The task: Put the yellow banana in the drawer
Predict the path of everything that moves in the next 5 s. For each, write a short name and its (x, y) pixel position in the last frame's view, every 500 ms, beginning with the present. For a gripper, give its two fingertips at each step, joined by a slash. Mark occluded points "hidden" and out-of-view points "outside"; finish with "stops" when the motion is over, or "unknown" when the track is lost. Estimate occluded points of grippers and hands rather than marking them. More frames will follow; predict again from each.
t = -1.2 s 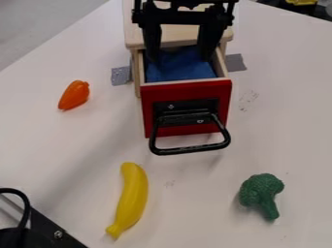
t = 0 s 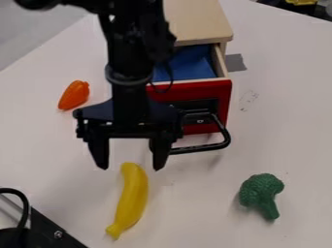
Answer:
yellow banana: (131, 199) (122, 203) (112, 207) (108, 208) (109, 208) (107, 208) (102, 206) (98, 184) (109, 146) (148, 113) (190, 83)
black robot gripper: (103, 168)/(158, 169) (97, 187)/(150, 188) (90, 206)/(142, 206) (87, 212)/(137, 208) (86, 209)/(135, 200) (85, 206)/(129, 195) (85, 202)/(121, 192) (81, 180)/(117, 171) (92, 143)/(130, 135) (133, 108)/(170, 105) (178, 77)/(213, 80)

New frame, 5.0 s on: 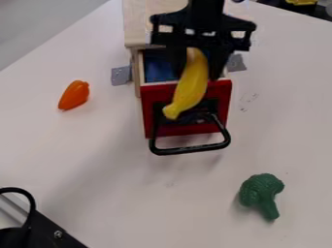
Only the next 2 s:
yellow banana: (190, 83) (210, 58) (217, 45) (205, 53) (193, 62)
black robot gripper: (178, 77)/(213, 80) (199, 54)/(230, 57) (209, 39)/(237, 47) (199, 48)/(226, 58) (188, 57)/(214, 69)

